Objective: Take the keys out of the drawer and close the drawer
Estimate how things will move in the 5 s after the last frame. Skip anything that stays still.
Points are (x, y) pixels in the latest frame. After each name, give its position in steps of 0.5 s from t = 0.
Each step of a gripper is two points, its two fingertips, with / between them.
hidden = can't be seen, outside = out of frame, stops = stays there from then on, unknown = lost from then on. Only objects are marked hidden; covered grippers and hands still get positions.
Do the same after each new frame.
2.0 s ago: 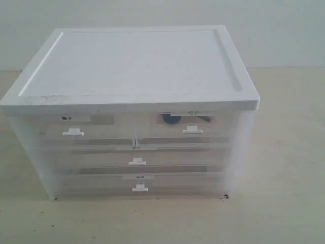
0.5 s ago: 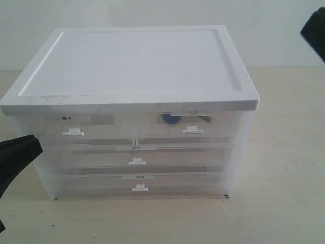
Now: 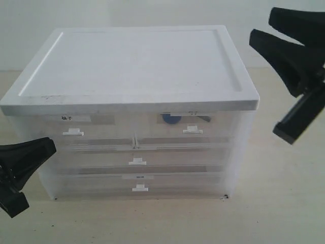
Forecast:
keys with blue fob: (183, 114) (183, 114) (183, 114) (183, 114) (183, 113) (184, 111) (186, 109) (186, 109) (186, 109) (188, 116) (188, 117)
small clear plastic drawer: (185, 101) (185, 101) (185, 101) (185, 101) (185, 100) (186, 99) (188, 97) (188, 97) (189, 97) (192, 104) (193, 106)
robot's left gripper: (54, 142)/(55, 143) (54, 143)/(56, 144) (57, 146)/(59, 147) (57, 146)/(59, 147) (57, 146)/(59, 147) (58, 147)/(60, 149) stops
robot's right gripper: (252, 38)/(270, 19) outside (170, 96)/(172, 74) (196, 159)/(193, 138) (194, 157)/(191, 138) (196, 142)/(194, 123) (198, 140)/(196, 122) (198, 128)/(198, 127) (203, 136)/(203, 135) (197, 155)/(197, 154) (210, 165)/(210, 165)

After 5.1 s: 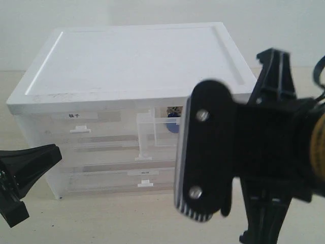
keys with blue fob: (188, 117) (188, 117) hidden hidden (189, 118) (190, 121) hidden hidden hidden (193, 148) (195, 146)
small clear plastic drawer: (193, 106) (193, 106) (193, 106) (193, 106) (194, 107) (195, 109) (199, 124) (204, 140) (204, 145) (206, 146) (208, 144)
robot's right gripper: (214, 148)/(215, 139) (242, 153)/(245, 122) (208, 143)/(205, 115) (207, 140)/(204, 114) (201, 140)/(199, 115) (204, 130)/(204, 128) (210, 147)/(209, 145) (212, 165)/(212, 163) (211, 185)/(206, 149) (185, 134)/(201, 103) (194, 151)/(216, 125)

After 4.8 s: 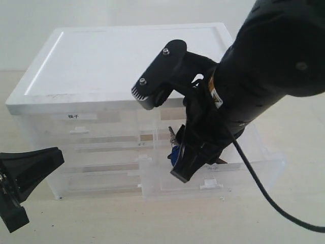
keys with blue fob: (193, 148) (198, 143) (201, 143) (195, 138) (197, 129) (198, 109) (150, 102) (126, 141) (162, 215) (166, 218) (166, 218)
small clear plastic drawer: (206, 146) (211, 140) (214, 139) stops
robot's left gripper: (62, 153)/(64, 154) (62, 153)/(64, 155) (63, 154)/(64, 155) (63, 154)/(64, 155) (63, 154)/(64, 155) (63, 155)/(65, 156) (63, 153)/(64, 155) (63, 153)/(65, 155) (64, 154)/(65, 155) (66, 158)/(67, 160) (103, 203)/(104, 205)
robot's right gripper: (188, 154)/(204, 127) (181, 157)/(201, 129) (195, 153)/(209, 122) (207, 139)/(207, 139) (211, 115)/(211, 115) (215, 82)/(215, 82) (152, 74)/(152, 74) (122, 106)/(122, 105) (127, 123)/(127, 122) (134, 68)/(134, 68) (188, 69)/(188, 69)

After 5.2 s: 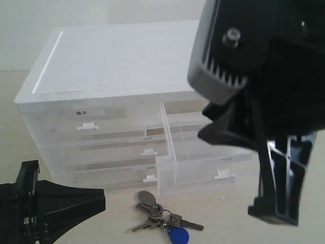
small clear plastic drawer: (214, 139) (214, 139) (209, 129) (205, 120) (201, 111) (197, 103) (193, 95) (193, 91) (194, 89) stops
robot's left gripper: (107, 197)/(108, 200) (107, 192)/(107, 194) stops
robot's right gripper: (203, 139)/(207, 120) (210, 215)/(210, 214) (211, 166)/(211, 166) (201, 134)/(201, 134) (206, 120)/(206, 120) (207, 143)/(207, 143) (203, 110)/(203, 110) (200, 105)/(200, 105) (189, 118)/(189, 118) (169, 134)/(169, 134) (167, 118)/(167, 118)

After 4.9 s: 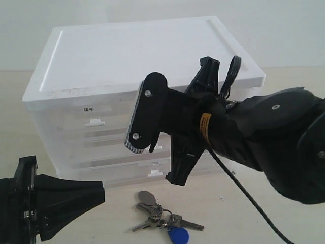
keys with blue fob: (166, 218) (166, 218) (166, 218) (167, 214) (168, 211) (169, 209) (169, 208) (170, 203) stops
robot's left gripper: (107, 189)/(107, 192) (127, 217)/(128, 220) (162, 229)/(163, 232) (164, 240)/(165, 243) (166, 220)/(167, 222) (173, 210)/(175, 212) (183, 237)/(184, 240) (178, 211)/(179, 213) (203, 214)/(204, 217) (162, 195)/(163, 198) outside
robot's right gripper: (168, 117)/(168, 116) (141, 99)/(141, 99) (191, 2)/(191, 1) outside outside outside outside outside outside outside outside

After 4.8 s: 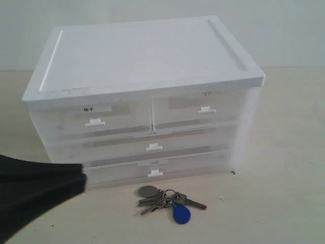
robot's left gripper: (86, 173)/(88, 177) outside outside outside outside outside (27, 49)/(29, 49) (48, 60)/(50, 60) (60, 56)/(61, 56) (60, 52)/(62, 52) (34, 1)/(36, 1)
robot's right gripper: outside outside outside outside outside outside (299, 21)/(299, 21) (256, 53)/(256, 53) (244, 68)/(244, 68) (236, 78)/(236, 78) (285, 14)/(285, 14)

